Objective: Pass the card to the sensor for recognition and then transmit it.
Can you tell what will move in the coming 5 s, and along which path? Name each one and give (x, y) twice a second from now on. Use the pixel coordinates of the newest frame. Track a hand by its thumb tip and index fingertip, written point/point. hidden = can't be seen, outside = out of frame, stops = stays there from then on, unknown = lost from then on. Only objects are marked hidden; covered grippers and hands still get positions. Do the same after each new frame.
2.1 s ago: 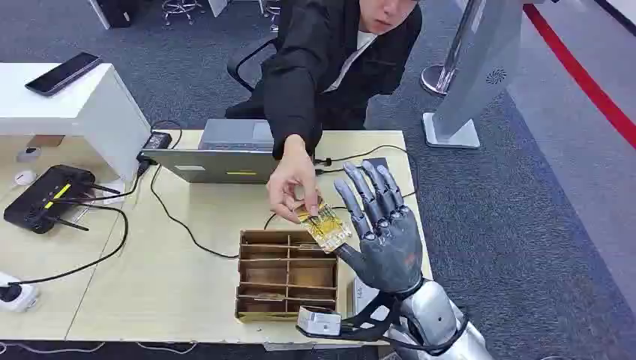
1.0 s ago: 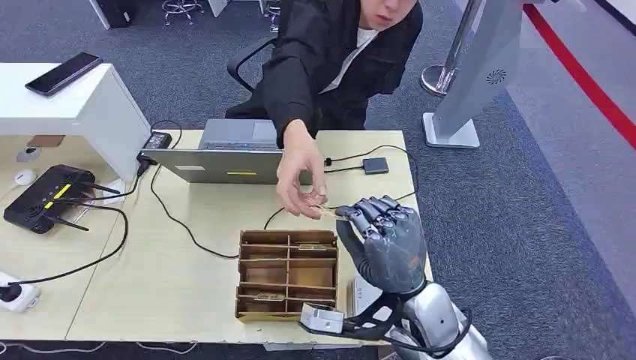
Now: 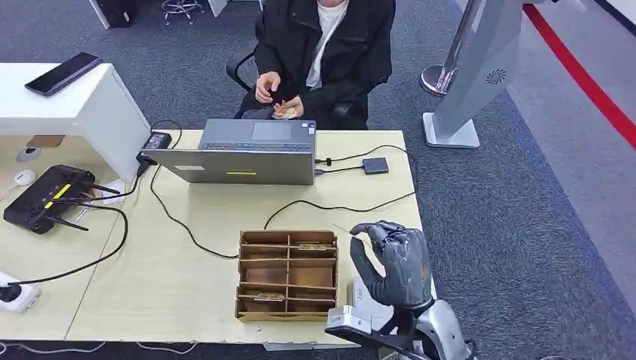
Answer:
yellow printed card: (351, 234) (359, 246) (369, 260) (380, 270) (385, 276) (389, 288) (389, 300) (387, 310) (380, 312) (385, 310) (387, 307)
robot hand: (355, 239)/(352, 232) (367, 250)/(364, 243) (378, 263)/(378, 254) (388, 272)/(390, 260) (395, 278)/(397, 266) (400, 288)/(403, 276) (402, 298)/(405, 286) (400, 307)/(403, 294) (393, 309)/(396, 295) (397, 306)/(399, 292) (399, 304)/(401, 291)
human hand on the left: (275, 89)/(270, 100) (276, 100)/(273, 109) (281, 107)/(276, 115) (283, 109)/(276, 118) (277, 110)/(272, 119) stops

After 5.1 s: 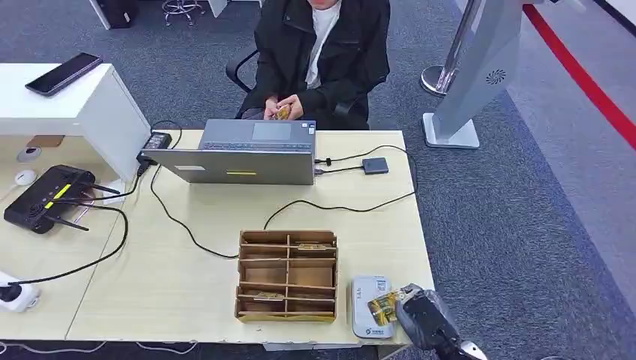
yellow printed card: (388, 306) (374, 307) (365, 307) (368, 303) (377, 290) (392, 271) (399, 244) (377, 212) (324, 175) (281, 167) (273, 128)
robot hand: (399, 303)/(401, 290) (386, 303)/(386, 289) (377, 303)/(376, 287) (380, 300)/(378, 284) (388, 287)/(386, 274) (399, 271)/(400, 259) (399, 244)/(398, 235) (372, 213)/(367, 205) (320, 181)/(315, 170) (288, 179)/(284, 157) (262, 200)/(269, 142)
human hand on the left: (277, 110)/(272, 119) (277, 110)/(272, 119) (277, 110)/(272, 119) (277, 110)/(272, 119) (277, 110)/(272, 119) (279, 109)/(274, 119) (287, 94)/(283, 107) (310, 92)/(304, 110) (309, 128)/(298, 150) (279, 137)/(272, 160) (273, 112)/(267, 127)

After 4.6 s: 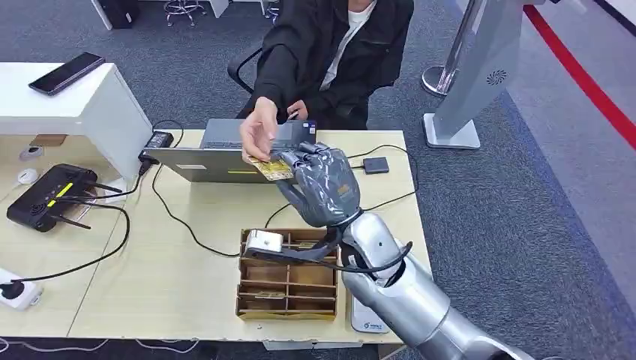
yellow printed card: (271, 167) (273, 114) (278, 100) (284, 109) stops
robot hand: (280, 182)/(277, 156) (255, 206)/(266, 136) (262, 244)/(277, 147) (300, 277)/(312, 177) (327, 291)/(339, 193) (343, 301)/(358, 202) (346, 324)/(359, 222) (319, 322)/(346, 231) (308, 313)/(335, 238) (317, 299)/(329, 238) (318, 290)/(320, 231)
human hand on the left: (271, 136)/(266, 159) (273, 104)/(268, 116) (276, 95)/(271, 104) (284, 97)/(277, 110) (286, 95)/(279, 110) (283, 95)/(277, 107) (284, 95)/(278, 107) (284, 96)/(276, 109) stops
human hand on the right: (289, 109)/(292, 118) (289, 104)/(286, 113) (283, 98)/(281, 111) (282, 101)/(282, 114) (282, 103)/(282, 115) (277, 98)/(279, 112) stops

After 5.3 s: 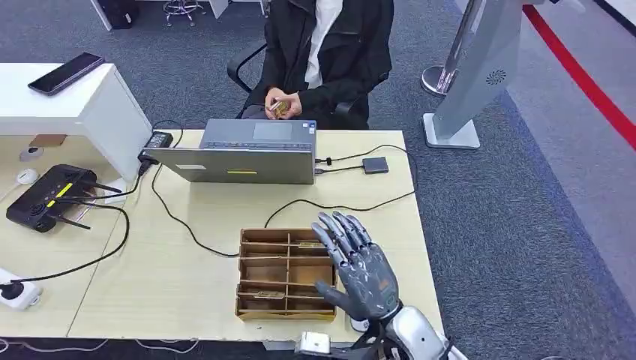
robot hand: (317, 284)/(313, 225) (317, 279)/(306, 221) (314, 277)/(302, 219) (312, 276)/(299, 217) (310, 272)/(297, 216) (309, 268)/(297, 218) (309, 265)/(300, 226) (309, 264)/(303, 230) (312, 263)/(307, 236) (314, 262)/(310, 242) (313, 258)/(311, 244)

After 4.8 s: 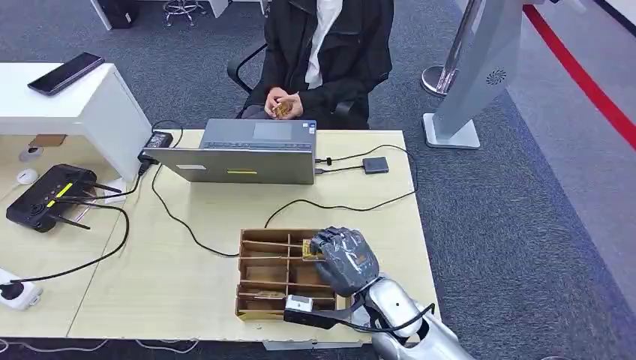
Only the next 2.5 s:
yellow printed card: (318, 250) (317, 252) (308, 246) (305, 238) (305, 225) (301, 205)
robot hand: (315, 262)/(312, 245) (311, 254)/(310, 244) (305, 256)/(303, 241) (303, 257)/(301, 240) (302, 244)/(300, 227) (297, 221)/(301, 203)
human hand on the left: (279, 98)/(274, 111) (280, 98)/(275, 111) (287, 97)/(283, 109) (292, 57)/(282, 59) (301, 106)/(295, 119) (307, 153)/(300, 168)

